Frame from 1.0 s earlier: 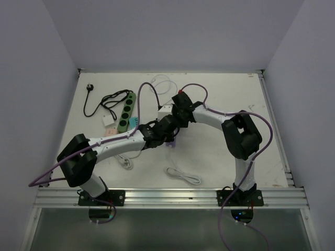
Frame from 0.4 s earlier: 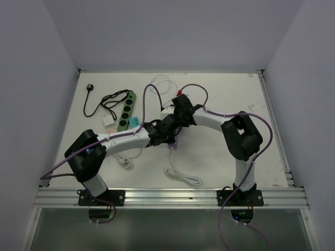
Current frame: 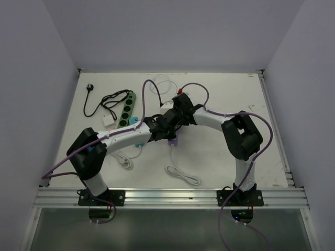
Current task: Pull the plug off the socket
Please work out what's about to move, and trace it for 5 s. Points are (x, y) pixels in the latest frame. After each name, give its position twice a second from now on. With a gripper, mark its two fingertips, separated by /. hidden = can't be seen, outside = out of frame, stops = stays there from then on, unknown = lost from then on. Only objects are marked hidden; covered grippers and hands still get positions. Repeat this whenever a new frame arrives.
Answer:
purple power strip: (173, 131) (172, 135) (170, 135) (172, 134) (179, 132) (189, 131) (194, 131) stops
robot's left gripper: (168, 133)/(173, 133) (165, 138)/(170, 138) (163, 141)/(167, 140) (161, 142)/(165, 141) (153, 133)/(157, 131) (155, 137)/(159, 136) (156, 134)/(166, 132) (144, 127)/(160, 124) (98, 110)/(119, 104) (50, 127)/(72, 120) (37, 137)/(57, 127)
robot's right gripper: (171, 123)/(180, 124) (168, 125)/(179, 126) (168, 129)/(178, 133) (167, 134)/(171, 135) (180, 129)/(184, 131) (195, 127)/(199, 130) (196, 132)/(209, 137) (212, 116)/(229, 121) (243, 110)/(265, 116) (261, 120)/(285, 126) (263, 124)/(288, 129)

